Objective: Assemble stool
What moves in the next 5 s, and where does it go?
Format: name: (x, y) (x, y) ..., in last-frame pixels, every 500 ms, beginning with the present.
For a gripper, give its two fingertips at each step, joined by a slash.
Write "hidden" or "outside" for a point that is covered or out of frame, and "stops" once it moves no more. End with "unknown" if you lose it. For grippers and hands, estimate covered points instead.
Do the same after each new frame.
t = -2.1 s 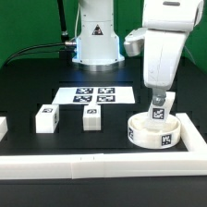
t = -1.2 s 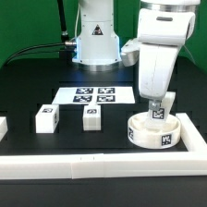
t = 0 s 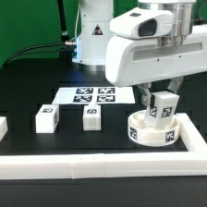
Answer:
round white stool seat: (154, 128) (154, 128) (154, 128) (155, 130) (157, 133) stops
white stool leg: (162, 111) (164, 111) (166, 111) (168, 110) stops
gripper: (151, 103)/(167, 100) (153, 103)/(172, 102) (157, 102)/(175, 103) (165, 100)/(180, 104) (172, 100)/(179, 106) (171, 85)/(189, 94) (166, 86)/(193, 92) (159, 89)/(196, 88) (157, 91)/(194, 85) (160, 94)/(190, 84) (171, 97)/(185, 87)

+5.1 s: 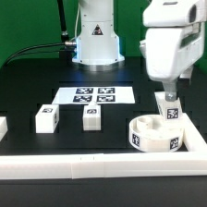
round white stool seat: (157, 133) (157, 133) (156, 134) (156, 134) (156, 132) (157, 134) (157, 134) (157, 134) (157, 133) (156, 132) (154, 127)
white stool leg: (169, 109) (169, 109) (169, 110) (170, 109) (171, 109) (172, 109) (174, 109) (176, 109) (177, 110) (180, 110) (181, 110)
gripper: (172, 98)/(184, 88) (174, 102)/(173, 91) (174, 105)/(169, 96) (171, 103)/(169, 98) (170, 101)/(177, 96) (165, 101)/(180, 98) (164, 100)/(182, 99) (167, 98)/(185, 99) (172, 98)/(187, 101) (178, 97)/(186, 101) (184, 97)/(186, 101)

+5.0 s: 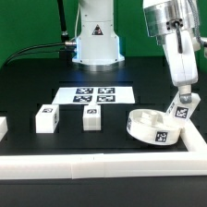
gripper: (184, 97)/(186, 101) (178, 85)/(185, 90) (162, 65)/(169, 67) (126, 65)/(143, 65) (118, 64)/(136, 64) (89, 60)/(112, 58) (83, 60)/(108, 56) (73, 64)/(108, 61) (73, 66)/(108, 60) (73, 72)/(107, 65) (70, 92)/(104, 87)

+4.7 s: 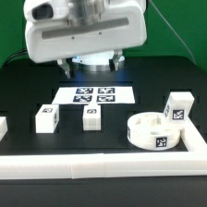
white stool leg: (92, 116) (92, 116) (92, 116) (92, 116) hidden hidden hidden (90, 97) (90, 94) (90, 88) (92, 84)
gripper: (74, 78)/(108, 72) (72, 91)/(106, 86) (75, 104)/(108, 103) (75, 102)/(107, 100) (73, 110)/(104, 109) (73, 115)/(104, 114) (80, 115)/(96, 115) (80, 105)/(97, 105) (80, 104)/(97, 103) (81, 89)/(99, 88) (80, 84)/(99, 82)

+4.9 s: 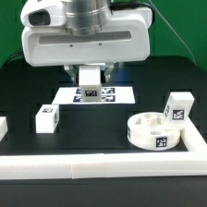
white stool leg: (91, 84) (98, 85) (109, 86) (130, 90) (140, 92) (143, 95) (147, 97) (145, 100) (148, 101) (147, 103) (145, 105)
gripper: (81, 82)/(100, 81) (86, 81)/(105, 81) (94, 83)/(113, 82) (127, 89)/(145, 88) (130, 90)/(149, 89) (136, 95)/(155, 94) (136, 94)/(155, 93) (134, 96)/(153, 96) (137, 98)/(155, 97) (134, 100)/(152, 99) (135, 105)/(153, 104)

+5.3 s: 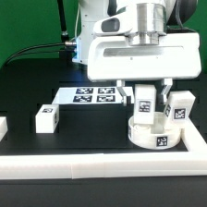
gripper: (135, 105)/(153, 104) (129, 97)/(165, 95) (131, 90)/(167, 88) (126, 87)/(163, 84) (123, 86)/(160, 83) (123, 85)/(158, 86) (119, 89)/(154, 91) (119, 94)/(154, 96) (125, 98)/(156, 101) (131, 99)/(149, 100) (137, 98)/(150, 102)

